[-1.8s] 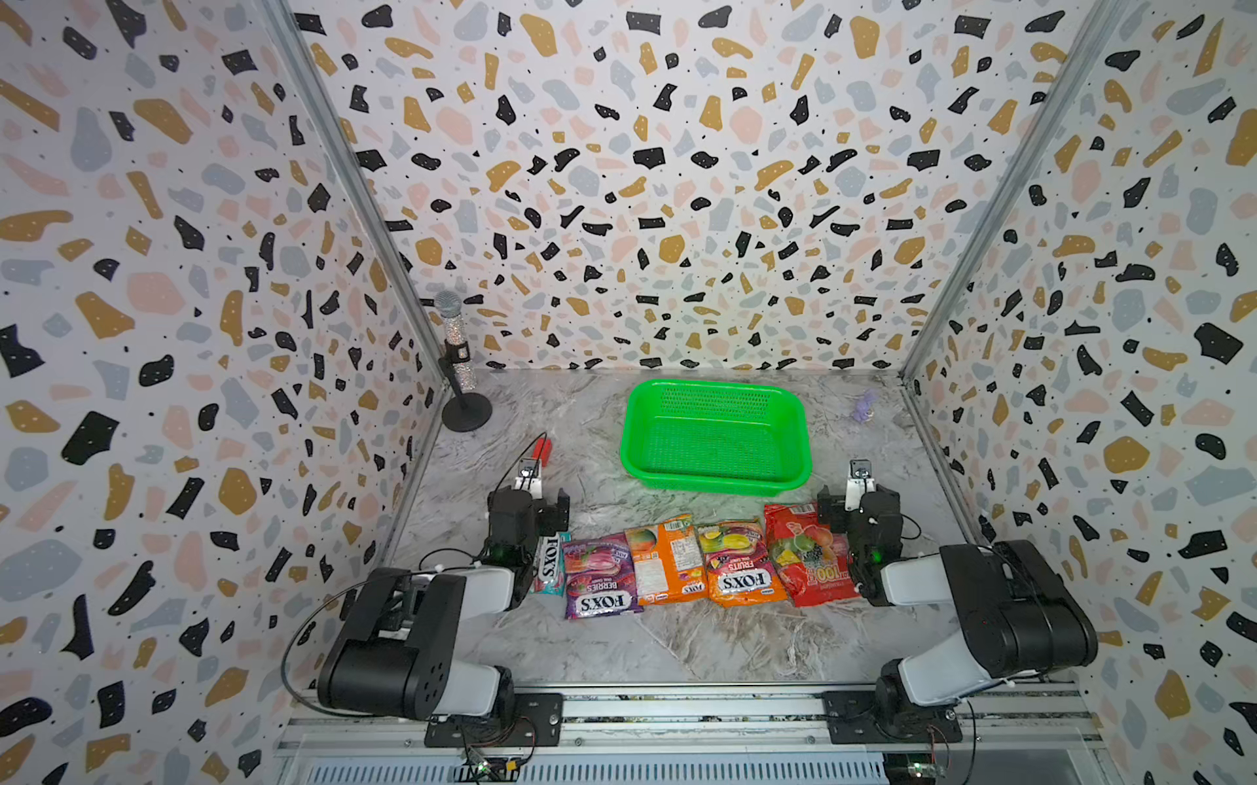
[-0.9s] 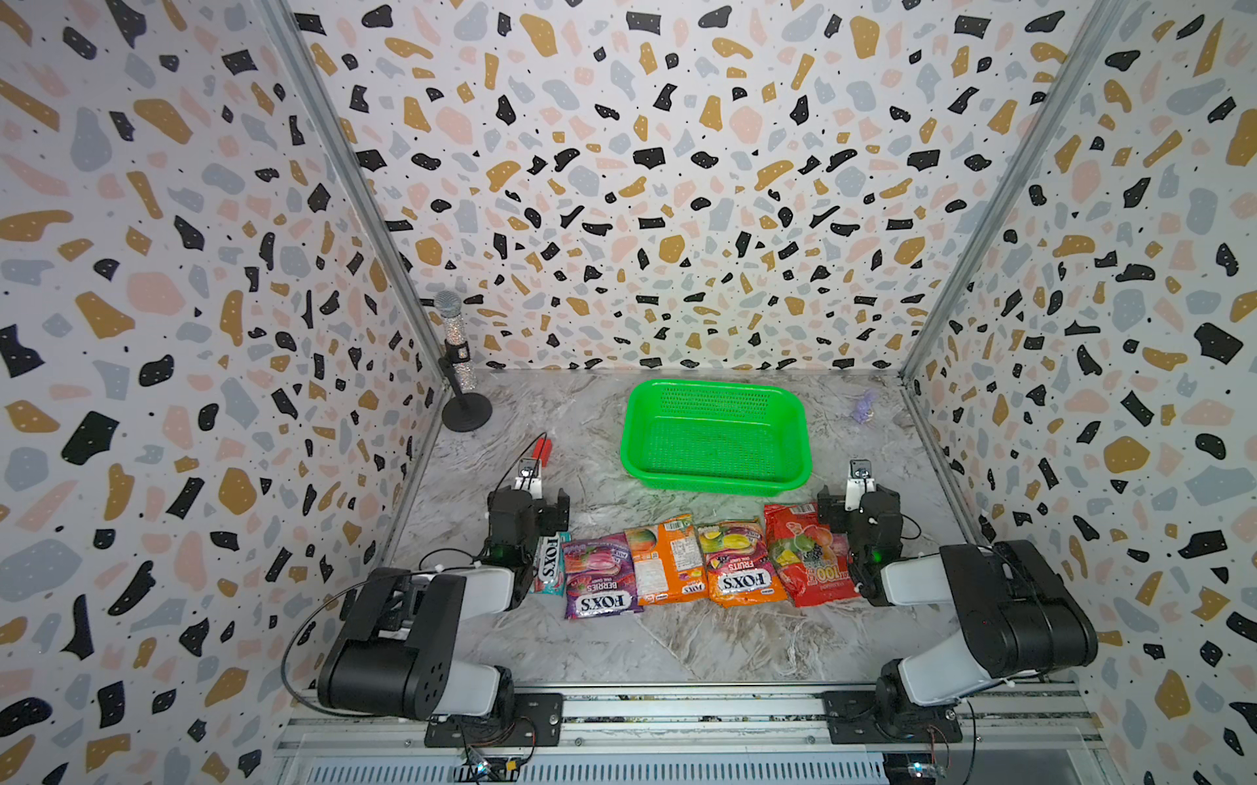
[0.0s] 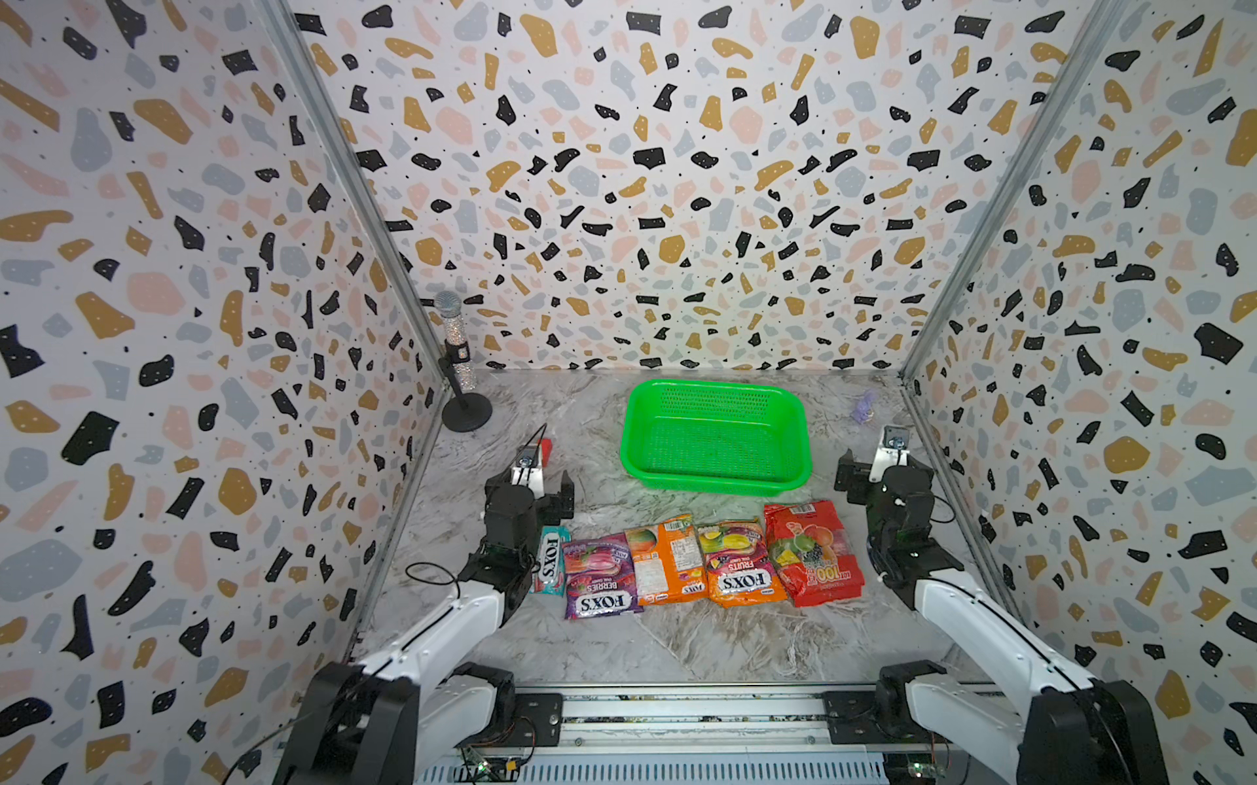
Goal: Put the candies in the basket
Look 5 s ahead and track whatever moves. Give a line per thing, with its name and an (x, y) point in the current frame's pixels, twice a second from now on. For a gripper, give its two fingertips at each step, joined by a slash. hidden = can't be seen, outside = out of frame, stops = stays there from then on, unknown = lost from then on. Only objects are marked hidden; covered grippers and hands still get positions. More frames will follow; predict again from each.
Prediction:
red candy bag: (811, 551) (811, 551) (811, 551) (811, 553) (812, 553) (832, 519) (821, 480) (758, 448) (708, 430) (711, 439) (692, 441)
robot's left gripper: (510, 467)/(562, 471) (620, 478)/(667, 482) (557, 494)/(605, 478) (543, 514)/(589, 488) (588, 499)/(635, 486) (591, 498)/(637, 486) (605, 496)/(650, 491) (600, 494)/(644, 487) stops
robot's right gripper: (850, 452)/(906, 460) (822, 528)/(869, 547) (835, 529)/(879, 553) (825, 537)/(854, 553) (835, 546)/(835, 546) (856, 523)/(856, 523) (835, 450)/(835, 450) (749, 392)/(749, 392) (706, 403)/(720, 413) (717, 424)/(755, 424) (690, 447)/(722, 453)

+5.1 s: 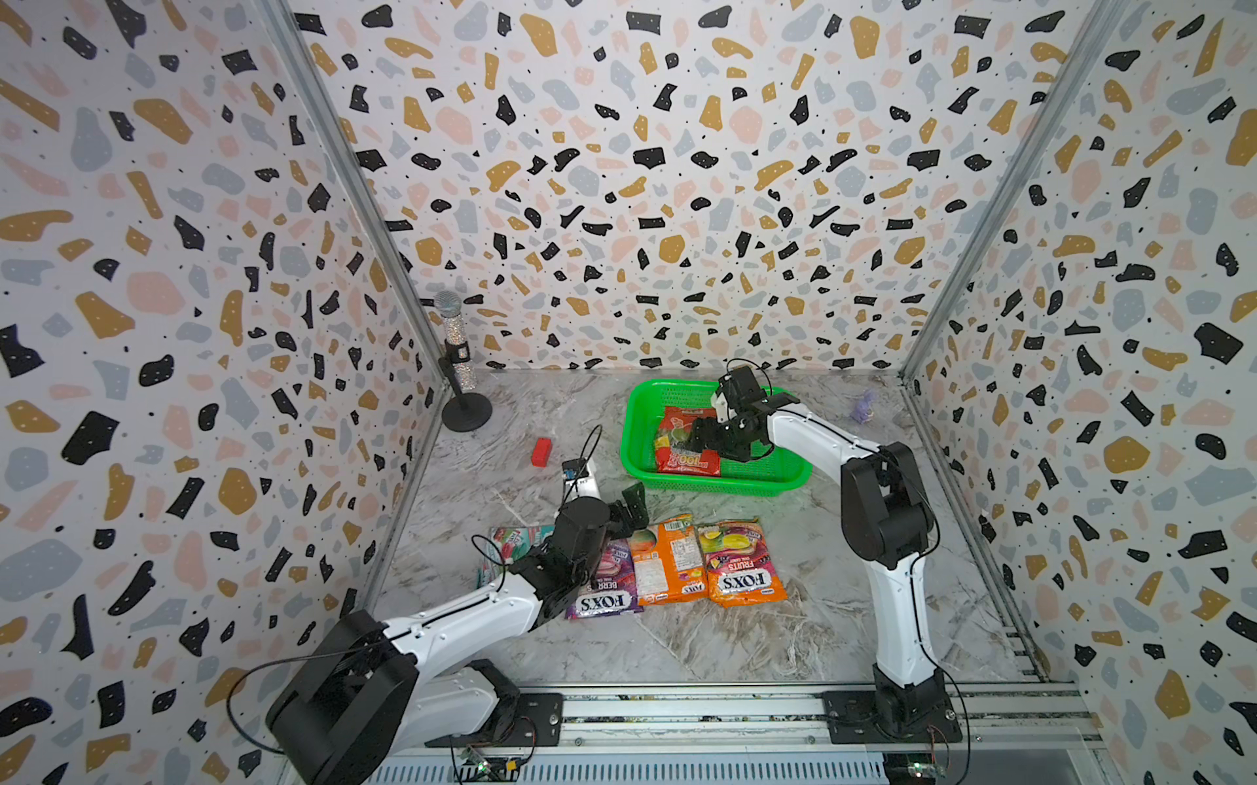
red candy bag: (687, 442) (686, 442) (677, 439) (666, 437) stops
orange and pink Fox's candy bag: (738, 561) (738, 561) (738, 561) (738, 561) (738, 561) (738, 561) (738, 561) (741, 560) (752, 538) (754, 483) (746, 430)
robot's left gripper: (597, 493)/(641, 485) (577, 499)/(621, 483) (549, 516)/(590, 490) (558, 516)/(601, 493) (638, 497)/(681, 500) (646, 499)/(688, 504) (643, 497)/(685, 500) (641, 496)/(684, 499) (591, 501)/(636, 485) (561, 513)/(603, 487) (560, 516)/(601, 489)
robot's right gripper: (685, 446)/(716, 453) (693, 435)/(725, 442) (674, 433)/(702, 441) (657, 434)/(684, 439) (727, 432)/(764, 429) (770, 571)/(801, 566) (751, 564)/(776, 562) (760, 558)/(760, 558) (768, 536)/(768, 536) (767, 491)/(768, 491) (754, 423)/(754, 423)

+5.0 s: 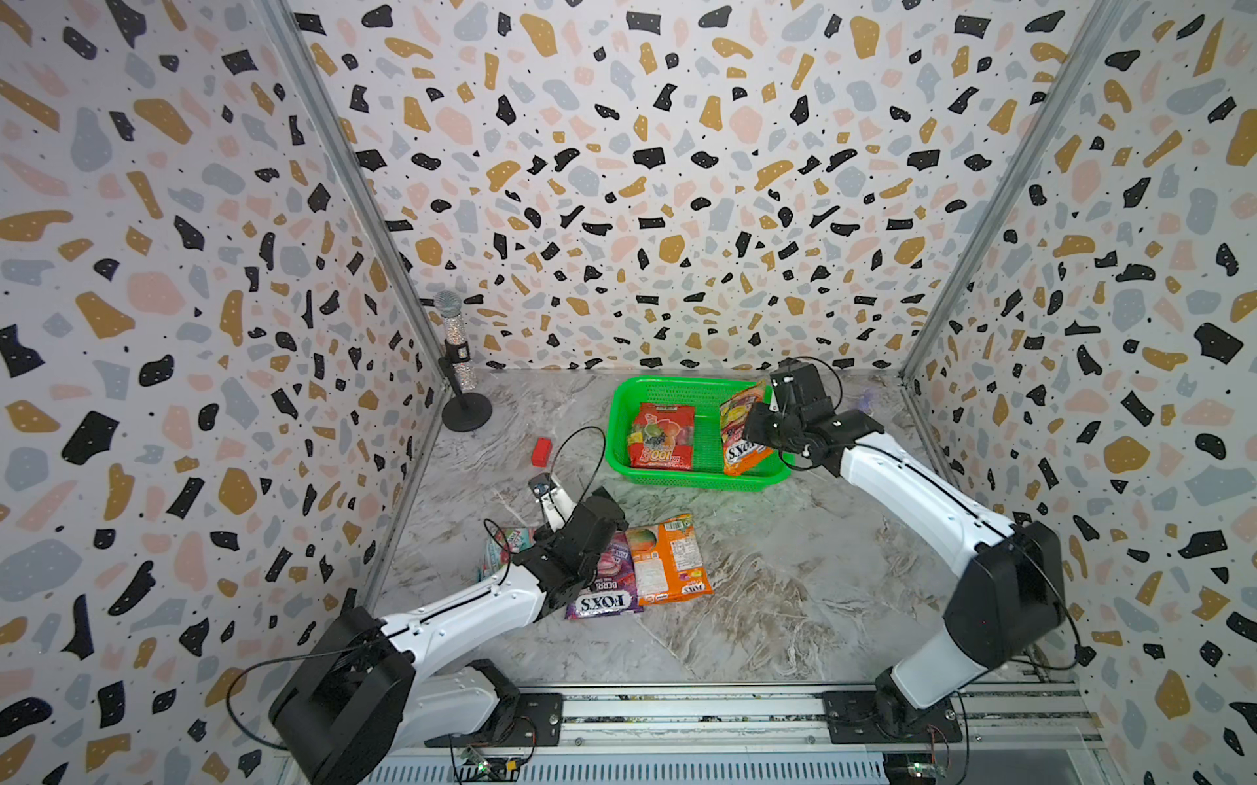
orange and pink Fox's candy bag: (746, 430) (727, 440) stops
orange candy bag with white label: (668, 559) (668, 559) (668, 559) (668, 559) (668, 559) (668, 559) (668, 559) (668, 559) (669, 559) (682, 557) (724, 548)
robot's left gripper: (560, 516)/(601, 489) (562, 516)/(602, 489) (562, 516)/(602, 489) (562, 515)/(603, 488) (572, 503)/(617, 485) (603, 489)/(647, 484) (533, 522)/(572, 490) (535, 526)/(573, 493) (540, 524)/(579, 493) (567, 509)/(611, 487) (612, 502)/(656, 494)
robot's right gripper: (754, 423)/(754, 423) (730, 425)/(730, 426) (730, 440)/(731, 440) (722, 439)/(738, 446) (735, 410)/(763, 419) (720, 467)/(751, 468) (725, 559)/(753, 553) (692, 559)/(717, 554) (684, 560)/(705, 556) (699, 553)/(700, 552) (738, 536)/(738, 535)

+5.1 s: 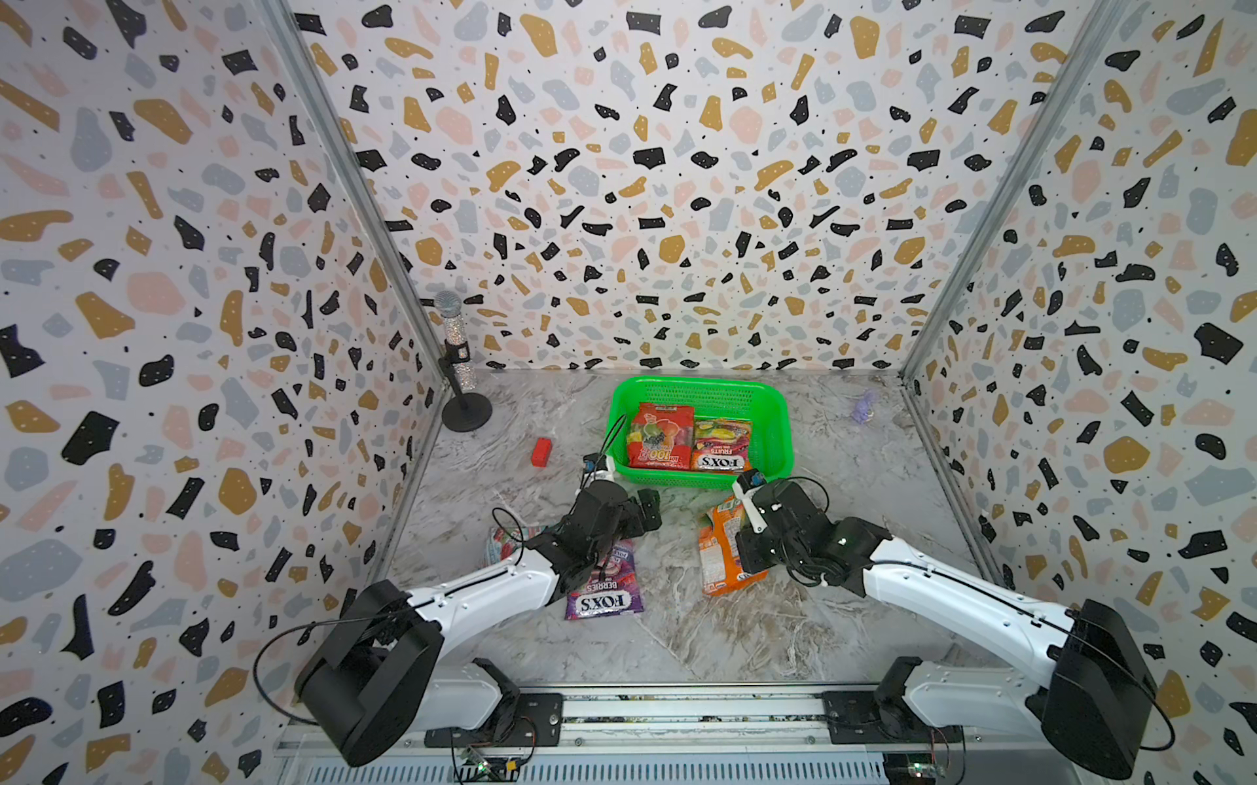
orange candy bag with white label: (733, 546) (733, 480) (740, 425) (721, 441) (723, 445) (723, 444) (723, 444) (734, 442) stops
robot's left gripper: (612, 502)/(656, 493) (599, 498)/(642, 485) (584, 498)/(628, 482) (583, 499)/(626, 484) (577, 494)/(624, 483) (575, 444)/(618, 432) (601, 450)/(635, 440) (634, 465)/(667, 458) (587, 460)/(630, 446) (492, 545)/(541, 517) (487, 539)/(536, 509)
robot's right gripper: (739, 539)/(739, 539) (745, 485)/(745, 485) (742, 410)/(743, 410) (720, 426)/(720, 426) (728, 450)/(759, 448) (773, 468)/(811, 474) (767, 467)/(802, 477) (768, 461)/(802, 471) (779, 459)/(814, 469) (731, 527)/(761, 528) (636, 565)/(663, 557)

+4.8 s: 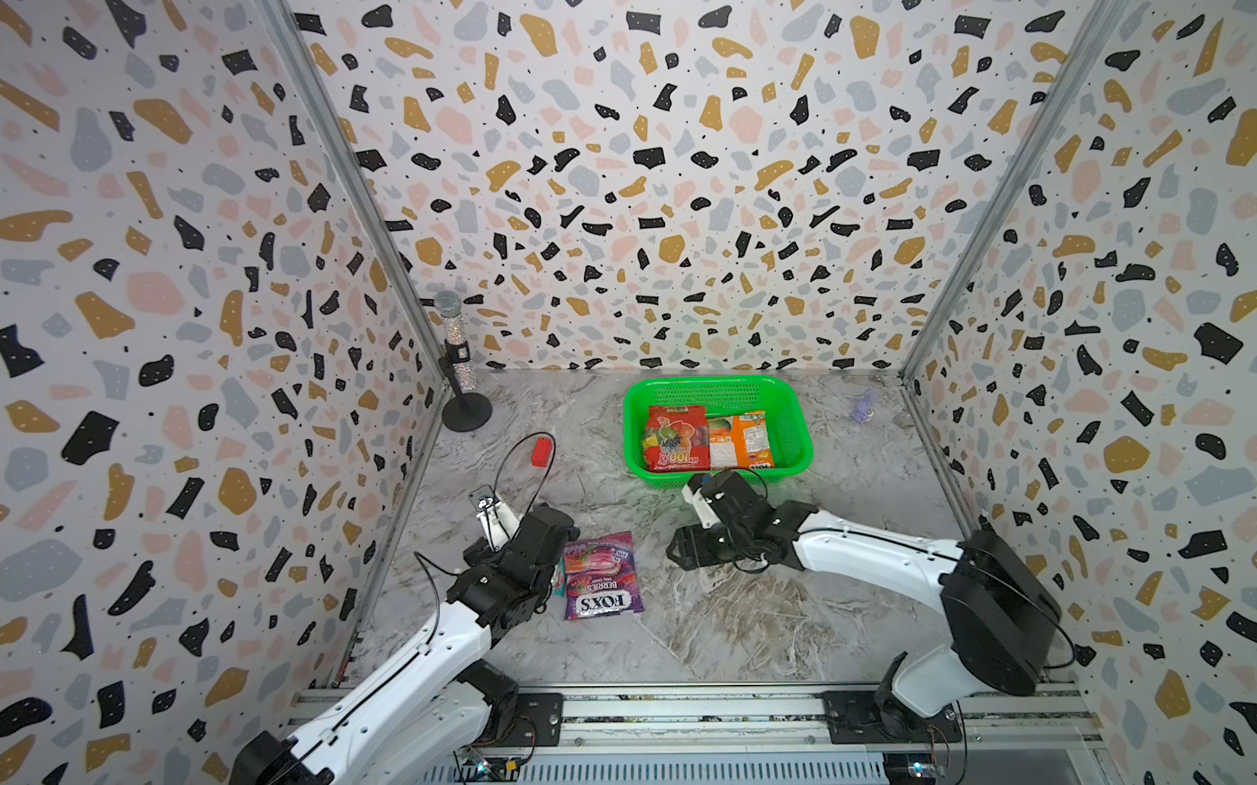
purple Fox's candy bag: (601, 575) (601, 575) (605, 575) (610, 575) (611, 575) (612, 575) (634, 560) (726, 494) (696, 448) (676, 442) (680, 444)
robot's left gripper: (487, 538)/(536, 508) (489, 538)/(538, 509) (492, 538)/(541, 510) (505, 534)/(552, 508) (510, 530)/(551, 497) (495, 527)/(537, 491) (500, 527)/(542, 492) (590, 502)/(634, 497) (551, 501)/(597, 484) (530, 508)/(576, 486) (529, 509)/(574, 486)
robot's right gripper: (668, 554)/(695, 549) (625, 576)/(649, 567) (637, 576)/(637, 576) (689, 546)/(690, 546) (652, 583)/(676, 572) (626, 579)/(648, 571) (650, 564)/(650, 564) (744, 491)/(744, 491) (711, 414)/(711, 414) (692, 431)/(692, 431) (693, 431)/(717, 429)

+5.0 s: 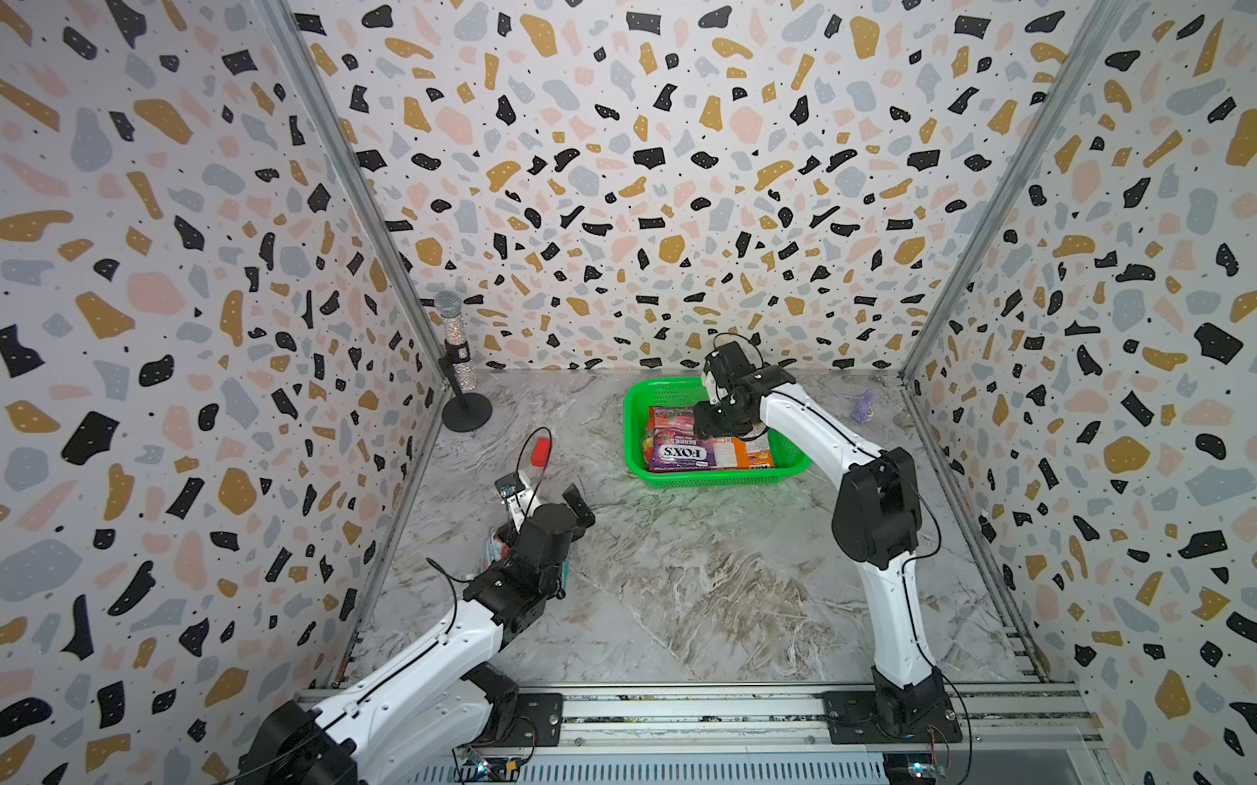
teal Fox's candy bag: (524, 561) (524, 561) (524, 561) (524, 561) (524, 561) (524, 561) (524, 561) (526, 561) (577, 571) (637, 592) (663, 607)
robot's left gripper: (529, 509)/(574, 486) (513, 515)/(557, 486) (513, 516)/(557, 487) (515, 519)/(559, 490) (509, 523)/(552, 491) (464, 557)/(495, 511) (452, 574)/(482, 525) (447, 572)/(476, 523) (464, 556)/(498, 512) (557, 497)/(604, 485) (552, 497)/(600, 484)
robot's right gripper: (693, 431)/(717, 429) (678, 444)/(700, 444) (687, 437)/(717, 434) (674, 442)/(704, 443) (681, 465)/(710, 463) (598, 533)/(619, 522) (561, 539)/(579, 528) (560, 541)/(565, 538) (594, 547)/(595, 547) (709, 598)/(711, 597) (668, 580)/(690, 560)

